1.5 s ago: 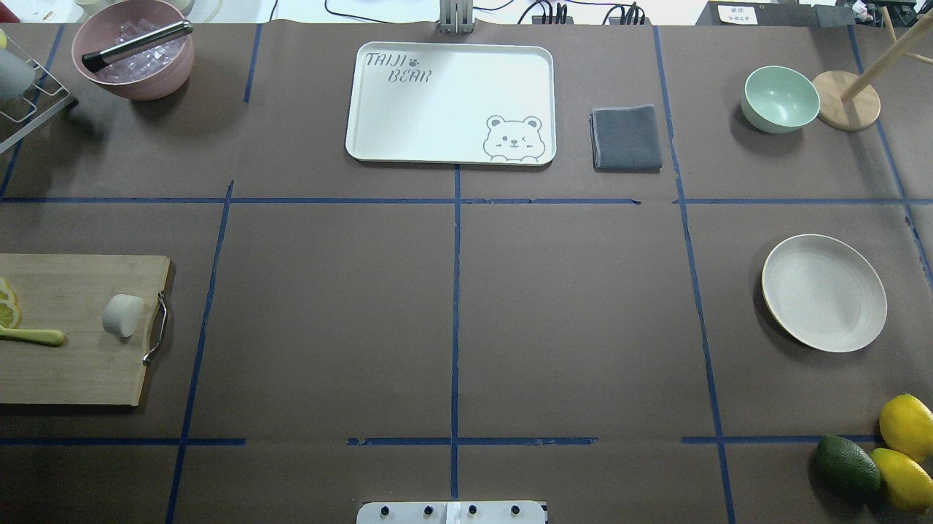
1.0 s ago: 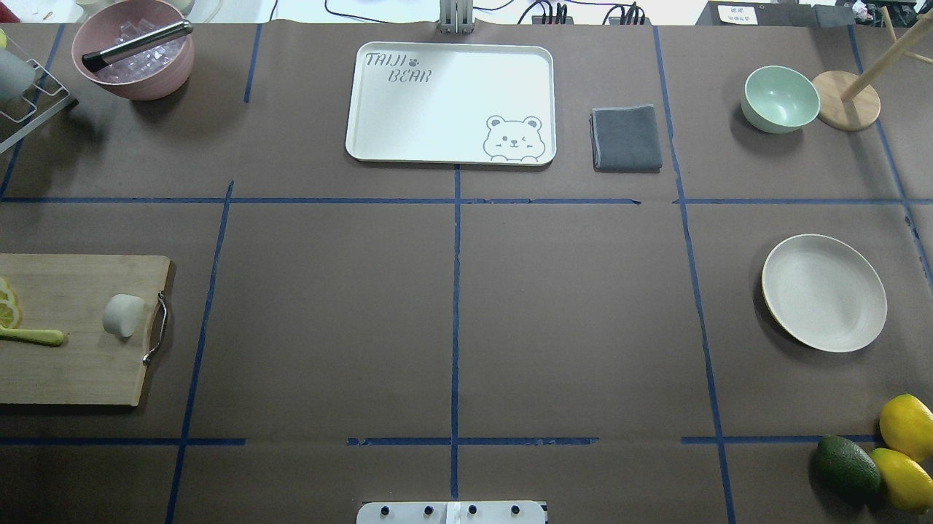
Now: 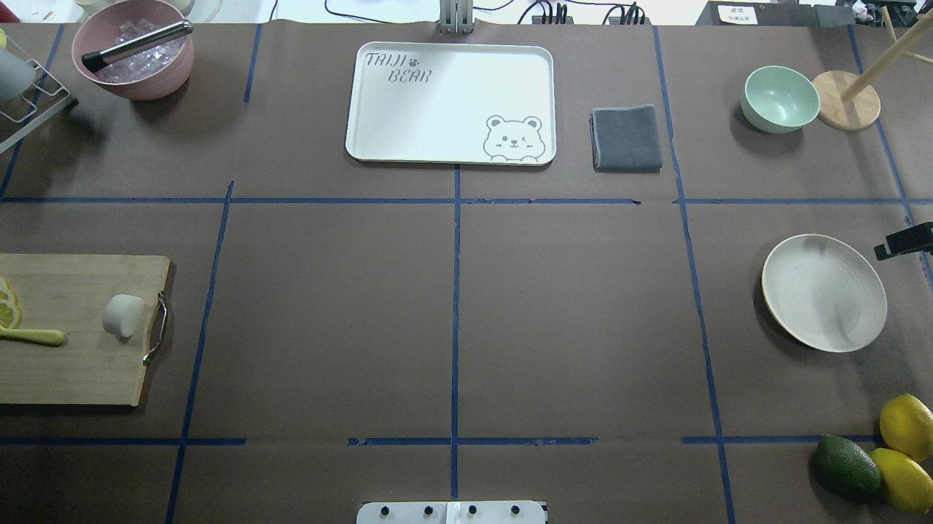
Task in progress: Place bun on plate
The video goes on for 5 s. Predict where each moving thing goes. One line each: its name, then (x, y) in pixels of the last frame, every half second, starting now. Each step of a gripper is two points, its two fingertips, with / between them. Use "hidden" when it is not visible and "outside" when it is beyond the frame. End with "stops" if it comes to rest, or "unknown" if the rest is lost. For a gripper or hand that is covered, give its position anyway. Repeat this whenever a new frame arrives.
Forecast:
round white plate: (824, 293) (824, 293) (824, 293) (822, 294) (817, 298) (755, 263) (642, 229) (475, 242) (445, 268) (445, 278) (445, 278)
robot's right gripper: (867, 258)/(915, 254) (853, 280)/(899, 277) (859, 290)/(899, 288) (857, 298)/(883, 296) (859, 294)/(863, 294) (800, 258)/(802, 258) (670, 221)/(672, 222) (529, 254)/(531, 255) (498, 281)/(500, 281) (493, 287)/(507, 291) (510, 243)/(558, 256)

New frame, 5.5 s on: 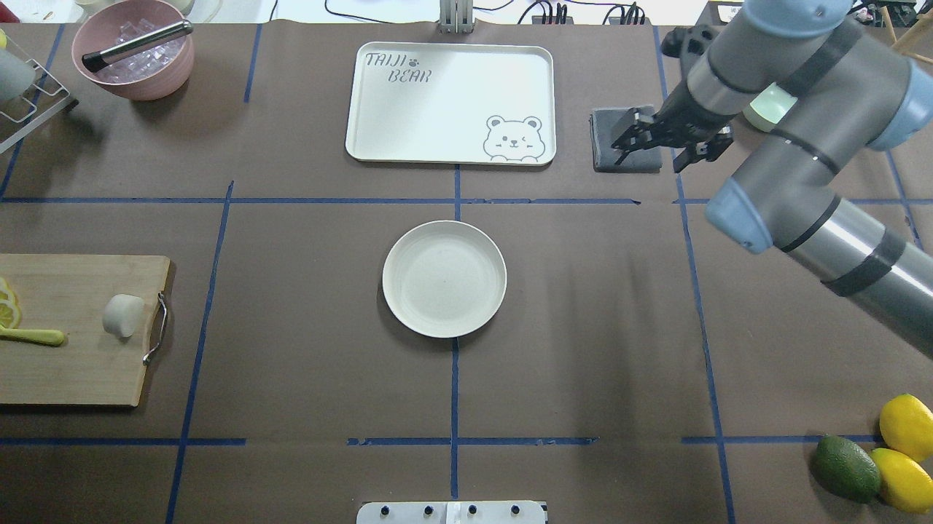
small white bun: (124, 314) (124, 314) (124, 314) (124, 314) (124, 314) (124, 314) (124, 314) (124, 314) (138, 307) (164, 293) (290, 263)
robot's left gripper: outside outside outside outside outside outside/(16, 241) (62, 279)/(114, 289) (94, 301)/(143, 312) (113, 306)/(136, 311) (155, 283)/(168, 286) (296, 249)/(311, 249)
robot's right gripper: (620, 160)/(675, 167) (797, 111)/(853, 104) outside outside outside outside outside stops

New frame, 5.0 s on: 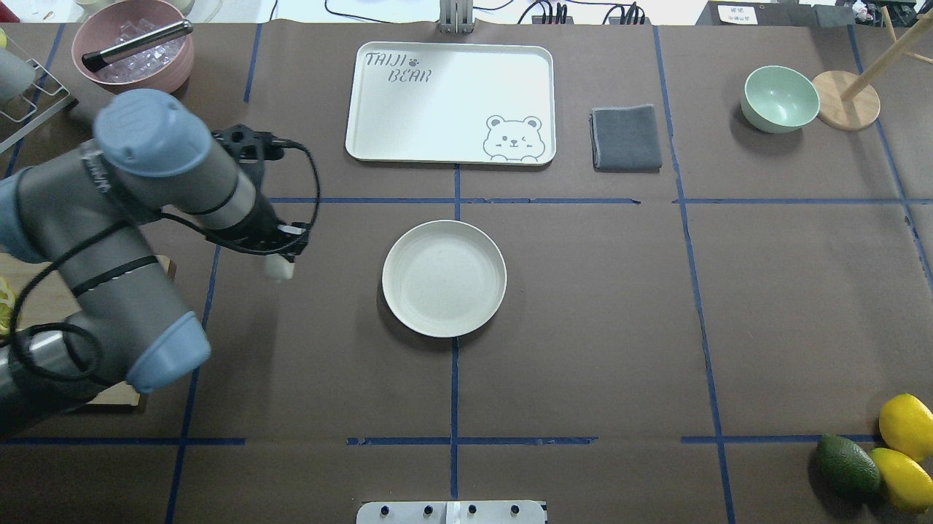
small white bun: (280, 262) (429, 270) (453, 279) stops
robot's left gripper: (285, 249)/(300, 249) (426, 257)/(440, 255) (439, 271)/(467, 268) (388, 252)/(443, 250) (184, 213)/(242, 224) outside outside outside outside stops

